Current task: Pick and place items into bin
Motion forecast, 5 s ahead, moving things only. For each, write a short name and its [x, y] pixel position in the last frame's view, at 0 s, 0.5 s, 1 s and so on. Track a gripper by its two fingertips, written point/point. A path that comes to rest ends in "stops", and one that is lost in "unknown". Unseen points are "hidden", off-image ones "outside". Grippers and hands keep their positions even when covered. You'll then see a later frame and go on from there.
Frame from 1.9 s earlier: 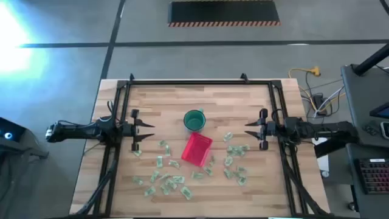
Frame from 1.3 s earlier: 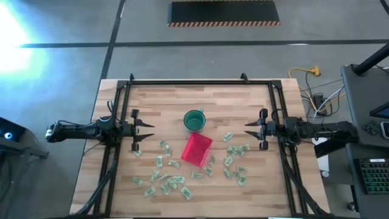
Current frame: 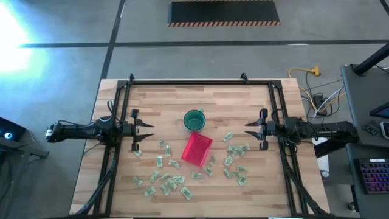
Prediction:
robot's left gripper: [155, 128]/[155, 134] [155, 128]/[155, 134] [155, 128]/[155, 134] [155, 128]/[155, 134] [155, 128]/[155, 134] [154, 126]/[154, 132] [153, 124]/[153, 130] [159, 130]/[159, 136] [161, 131]/[162, 136] [163, 133]/[164, 137] [161, 136]/[163, 140]

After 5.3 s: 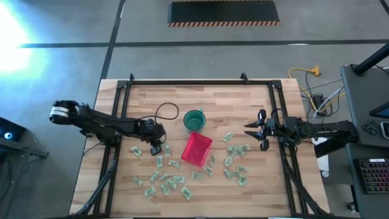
robot's left gripper: [161, 138]/[162, 142] [162, 140]/[163, 142] [165, 137]/[165, 137] [183, 140]/[183, 140] [194, 147]/[194, 147] [195, 144]/[194, 150] [187, 142]/[187, 149] [177, 142]/[176, 149] [172, 140]/[172, 147] stops
robot's right gripper: [244, 131]/[244, 127] [244, 131]/[244, 127] [244, 131]/[244, 127] [244, 132]/[244, 127] [244, 132]/[244, 127] [242, 137]/[242, 133] [237, 139]/[237, 135] [229, 139]/[229, 135] [226, 139]/[226, 135] [227, 138]/[228, 136] [225, 135]/[225, 135]

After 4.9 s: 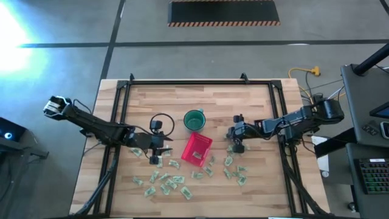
miniature dollar bill: [228, 136] [221, 135] [206, 143] [202, 146] stops
robot's left gripper: [172, 140]/[172, 147] [172, 140]/[172, 147] [172, 140]/[171, 147] [171, 141]/[171, 147] [171, 141]/[171, 147] [162, 146]/[162, 152] [143, 151]/[144, 156] [139, 150]/[140, 155] [138, 149]/[140, 155] [138, 149]/[140, 155] [140, 153]/[140, 153]
robot's right gripper: [227, 136]/[227, 136] [219, 135]/[219, 135] [206, 143]/[206, 143] [202, 145]/[202, 144] [201, 146]/[200, 141] [205, 148]/[204, 143] [206, 149]/[205, 144] stops

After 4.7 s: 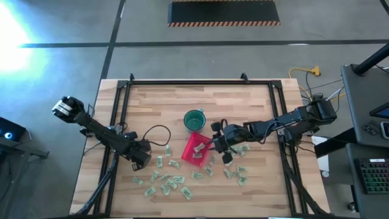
miniature dollar bill: hidden hidden hidden [179, 150] [189, 147] [193, 144] [198, 147] [201, 150] stops
robot's left gripper: [139, 151]/[140, 154] [140, 153]/[140, 153] [153, 151]/[153, 151] [179, 155]/[179, 155] [189, 150]/[189, 150] [194, 148]/[194, 148] [195, 145]/[195, 151] [196, 145]/[195, 152] [200, 144]/[199, 151] [198, 147]/[197, 154] [186, 155]/[183, 162]
robot's right gripper: [207, 149]/[206, 146] [207, 148]/[206, 146] [207, 148]/[206, 146] [210, 148]/[209, 146] [223, 141]/[223, 139] [230, 142]/[229, 139] [231, 142]/[231, 140] [234, 143]/[234, 140] [236, 143]/[236, 141] stops

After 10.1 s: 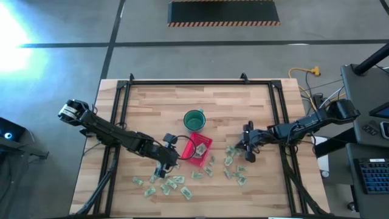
miniature dollar bill: [238, 150] [237, 147] [236, 143] [232, 140] [220, 140] [205, 142] [198, 143] stops
robot's left gripper: [180, 156]/[178, 163] [180, 152]/[179, 159] [180, 150]/[179, 157] [180, 150]/[179, 157] [174, 151]/[173, 158] [173, 150]/[173, 157] [172, 150]/[172, 157] [172, 151]/[172, 157] [173, 151]/[172, 157] [172, 151]/[172, 158] [170, 152]/[170, 159]
robot's right gripper: [235, 147]/[235, 147] [237, 144]/[237, 144] [238, 140]/[238, 140] [232, 136]/[232, 136] [223, 136]/[223, 136] [202, 141]/[202, 141] [201, 144]/[201, 143] [202, 144]/[201, 139] [212, 143]/[211, 137] [226, 148]/[225, 143] [234, 149]/[233, 145]

